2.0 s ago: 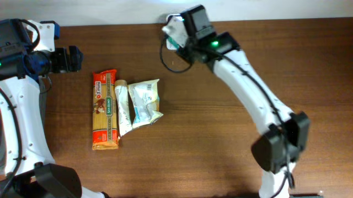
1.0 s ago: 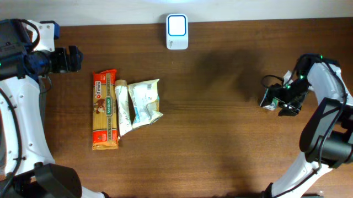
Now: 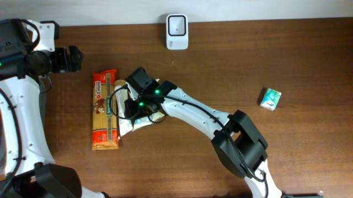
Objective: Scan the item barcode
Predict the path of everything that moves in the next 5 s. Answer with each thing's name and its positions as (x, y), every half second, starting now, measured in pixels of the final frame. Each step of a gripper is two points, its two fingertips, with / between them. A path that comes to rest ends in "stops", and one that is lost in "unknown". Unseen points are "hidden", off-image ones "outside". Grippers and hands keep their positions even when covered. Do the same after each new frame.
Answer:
pale yellow snack bag: (145, 103) (158, 101) (161, 97) (170, 89) (189, 73) (196, 60) (197, 50) (185, 11) (186, 16) (184, 18) (191, 31)
robot's right gripper: (125, 116)/(132, 114) (169, 104)/(182, 102) (178, 80)/(198, 73) (159, 97)/(162, 97) (188, 73)/(188, 73) (226, 55)/(226, 55) (209, 50)/(209, 50) (192, 11)/(192, 10) (187, 15)/(187, 15) (186, 14)/(186, 14) (183, 21)/(183, 21)

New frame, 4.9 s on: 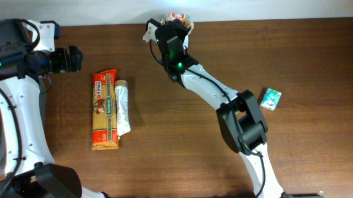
pale yellow snack bag: (178, 24) (227, 51) (250, 71) (268, 86) stops
white tube with gold cap: (122, 108) (122, 108) (122, 108) (122, 108) (122, 108) (124, 108) (158, 78) (183, 58) hidden (186, 21) (188, 23)
robot's right gripper: (177, 21)/(177, 21) (240, 48)/(240, 48) (278, 82)/(285, 87) (257, 56)/(281, 66) (134, 87)/(153, 84) (119, 115)/(129, 113) (159, 89)/(159, 89) (186, 66)/(186, 66) (192, 25)/(192, 25) (190, 27)/(190, 27) (195, 29)/(195, 29)

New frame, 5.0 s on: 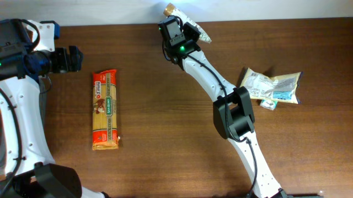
pale yellow snack bag: (268, 86) (268, 86) (268, 86) (269, 86) (277, 86) stops
white tube with gold cap: (188, 23) (191, 27) (214, 56) (232, 89) (242, 93) stops
orange spaghetti packet: (105, 109) (105, 109) (105, 109) (105, 109) (105, 109) (105, 109) (105, 109) (106, 110) (109, 111) (110, 111) (116, 110)
robot's right gripper: (195, 29)/(195, 29) (197, 31)/(197, 31) (220, 62)/(221, 62) (231, 97)/(232, 97) (238, 89)/(260, 90) (136, 77)/(157, 72) (106, 110)/(121, 109) (113, 111)/(114, 111) (132, 103)/(144, 100) (103, 103)/(119, 94) (124, 104)/(141, 94)

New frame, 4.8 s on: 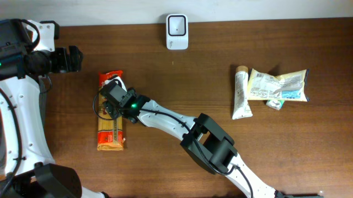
orange spaghetti packet: (110, 111) (126, 109) (141, 108) (157, 108) (162, 106) (150, 108) (155, 112) (157, 113) (164, 101) (172, 86) (171, 86)
robot's right gripper: (110, 104)/(126, 95) (138, 91)/(156, 85) (124, 106)/(144, 101) (152, 111)/(169, 100) (155, 109)/(161, 103) (142, 110)/(142, 110) (151, 112)/(157, 110) (169, 96)/(177, 93) (148, 142)/(155, 137) (187, 99)/(195, 95) (166, 74)/(177, 72)

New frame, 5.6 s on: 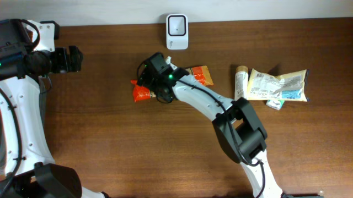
orange spaghetti packet: (172, 84) (169, 78) (166, 80) (166, 80) (170, 81) (173, 101) (174, 105) (174, 106) (185, 104) (183, 107) (172, 112)
robot's right gripper: (141, 81)/(161, 93) (156, 88)/(160, 90) (168, 108)/(168, 108) (150, 87)/(170, 85) (160, 83)/(173, 86) (175, 112)/(181, 111) (172, 92)/(189, 87) (175, 114)/(190, 113) (173, 119)/(174, 119) (185, 112)/(185, 112) (163, 133)/(170, 127)

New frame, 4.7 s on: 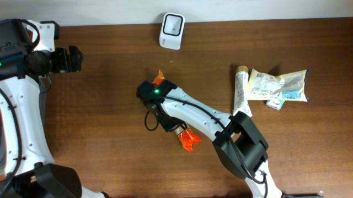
orange spaghetti packet: (174, 111) (171, 112) (170, 112) (169, 106) (172, 95) (173, 78) (174, 69) hidden (182, 29) (189, 28) (185, 25)
robot's right gripper: (180, 122)/(180, 122) (163, 130)/(177, 119) (168, 136)/(188, 125) (175, 125)/(178, 124) (173, 121)/(176, 120) (180, 100)/(181, 100) (177, 93)/(178, 93) (195, 24)/(196, 23) (197, 36)/(197, 35) (205, 35)/(205, 34) (201, 29)/(201, 28)

